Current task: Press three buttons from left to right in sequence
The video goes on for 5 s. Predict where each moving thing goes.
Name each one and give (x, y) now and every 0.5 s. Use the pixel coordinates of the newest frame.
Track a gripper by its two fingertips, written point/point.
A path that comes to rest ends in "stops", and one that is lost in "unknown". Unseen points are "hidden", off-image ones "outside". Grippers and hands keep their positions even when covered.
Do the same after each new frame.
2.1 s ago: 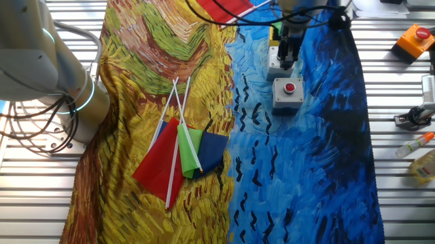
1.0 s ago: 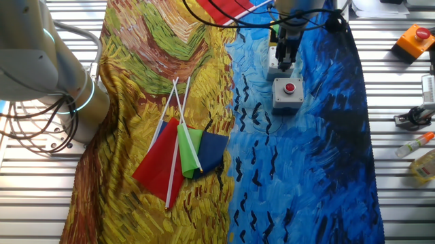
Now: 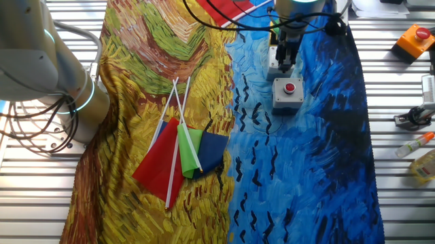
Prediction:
gripper: (282, 59)/(282, 71) (282, 59)/(282, 71) (281, 55)/(281, 67) (281, 53)/(280, 65) (281, 49)/(280, 61) (285, 45)/(284, 57) (291, 40)/(290, 50) (293, 41)/(293, 41) stops

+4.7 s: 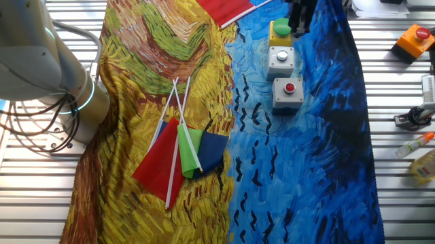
gripper: (293, 42)/(293, 42) (292, 42)/(292, 42) (293, 41)/(293, 41) (293, 42)/(293, 42) (293, 41)/(293, 41) (293, 41)/(293, 41) (293, 41)/(293, 41) (292, 41)/(292, 41) (287, 39)/(287, 39) (282, 36)/(282, 36) (282, 35)/(282, 35)

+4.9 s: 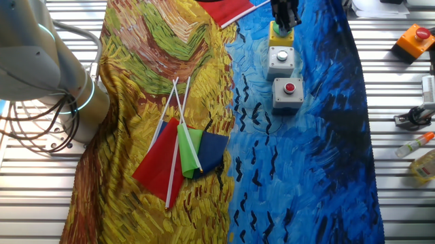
gripper: (282, 35)/(282, 35) (281, 35)/(281, 35) (281, 35)/(281, 35) (282, 35)/(282, 35) (293, 21)/(293, 21) (294, 22)/(294, 22) (295, 22)/(295, 22) (297, 22)/(297, 22) (298, 22)/(298, 22) (300, 21)/(300, 21) (301, 20)/(301, 20)

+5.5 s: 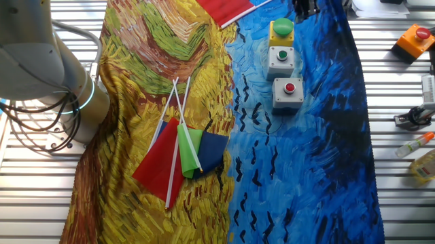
gripper: (296, 25)/(296, 25) (297, 24)/(297, 24) (297, 24)/(297, 24) (297, 24)/(297, 24) (297, 24)/(297, 24) (295, 24)/(295, 24) (288, 24)/(288, 24) stops

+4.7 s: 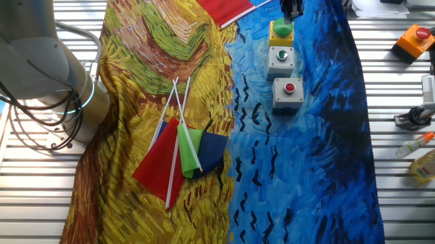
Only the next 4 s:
gripper: (287, 25)/(287, 25) (286, 26)/(286, 26) (286, 27)/(286, 27) (285, 27)/(285, 27) (285, 27)/(285, 27) (287, 27)/(287, 27) (293, 11)/(293, 11) outside outside

